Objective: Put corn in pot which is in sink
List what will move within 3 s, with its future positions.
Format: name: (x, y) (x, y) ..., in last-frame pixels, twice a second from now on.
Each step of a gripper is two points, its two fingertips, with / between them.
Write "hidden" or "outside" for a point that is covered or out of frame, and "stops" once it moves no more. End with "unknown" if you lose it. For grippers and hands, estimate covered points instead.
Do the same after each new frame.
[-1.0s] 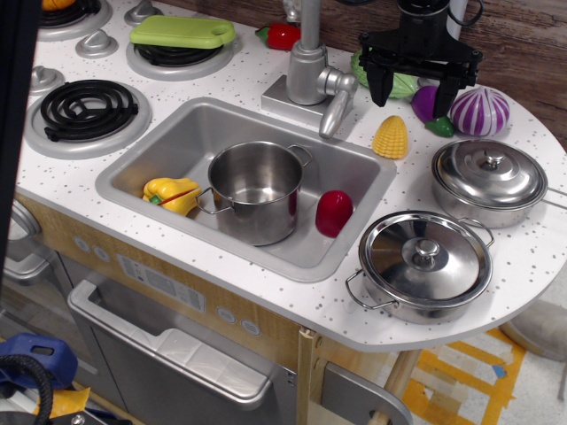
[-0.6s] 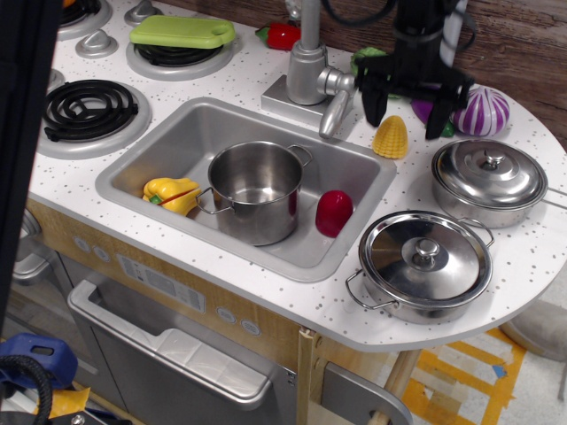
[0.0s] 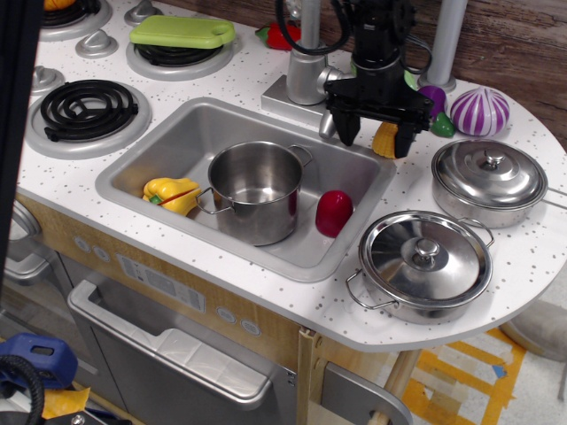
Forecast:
yellow toy corn: (390, 137) (389, 135) (387, 134) (369, 120) (350, 106) (301, 125) (262, 155)
black robot gripper: (347, 144)/(400, 157) (350, 133)/(401, 145) (359, 132)/(407, 142) (347, 118)/(388, 129) (335, 104)/(370, 116) (285, 120)/(321, 133) (246, 151)/(282, 163)

